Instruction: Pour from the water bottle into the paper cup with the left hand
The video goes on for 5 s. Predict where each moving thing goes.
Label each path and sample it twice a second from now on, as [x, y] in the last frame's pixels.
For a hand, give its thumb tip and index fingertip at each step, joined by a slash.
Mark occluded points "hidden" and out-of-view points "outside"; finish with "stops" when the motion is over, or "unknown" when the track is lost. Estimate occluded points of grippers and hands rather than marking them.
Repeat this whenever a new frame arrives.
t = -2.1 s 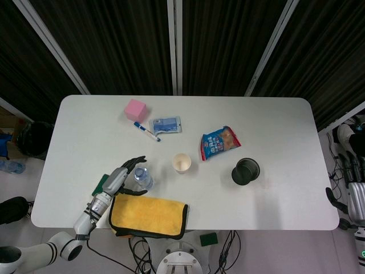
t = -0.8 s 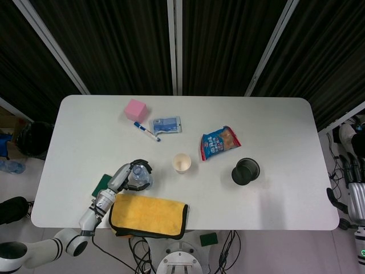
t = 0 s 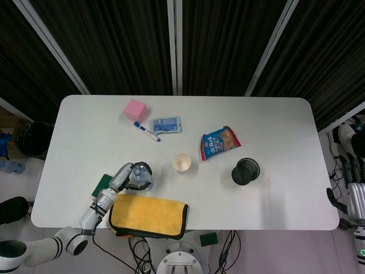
clear plastic water bottle: [143, 178] [142, 175] [142, 163] [151, 153] [155, 149] [155, 148] [157, 147] [158, 147] stops
left robot hand: [151, 183]/[151, 174] [150, 181]/[150, 171] [150, 169]/[152, 157] [154, 162]/[158, 146] [155, 158]/[162, 140] [157, 157]/[166, 140] [158, 157]/[170, 142] [159, 156]/[171, 142] stops
right robot hand: [328, 188]/[340, 155] [328, 188]/[340, 155] [328, 188]/[340, 155] [329, 188]/[341, 155] [331, 188]/[343, 155] [332, 188]/[344, 156] [334, 188]/[347, 156] stops

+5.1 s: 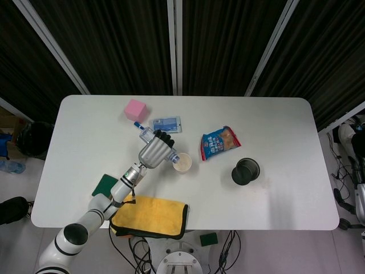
clear plastic water bottle: [159, 145] [159, 144] [160, 146] [150, 148] [137, 148] [135, 150] [138, 153] stops
left robot hand: [160, 155]/[173, 142] [160, 154]/[172, 138] [162, 155]/[169, 138] [157, 154]/[154, 137] [146, 152]/[142, 139] [144, 152]/[141, 144] [146, 155]/[144, 145] [147, 157]/[145, 141] [147, 160]/[143, 136] [139, 161]/[128, 132] [112, 166]/[97, 138]
right robot hand: [335, 189]/[348, 156] [335, 189]/[348, 156] [333, 188]/[346, 156] [330, 188]/[341, 156] [327, 189]/[338, 156] [327, 190]/[338, 156] [329, 190]/[339, 157] [329, 190]/[339, 157] [328, 190]/[339, 156] [329, 190]/[339, 157] [329, 194]/[338, 162]

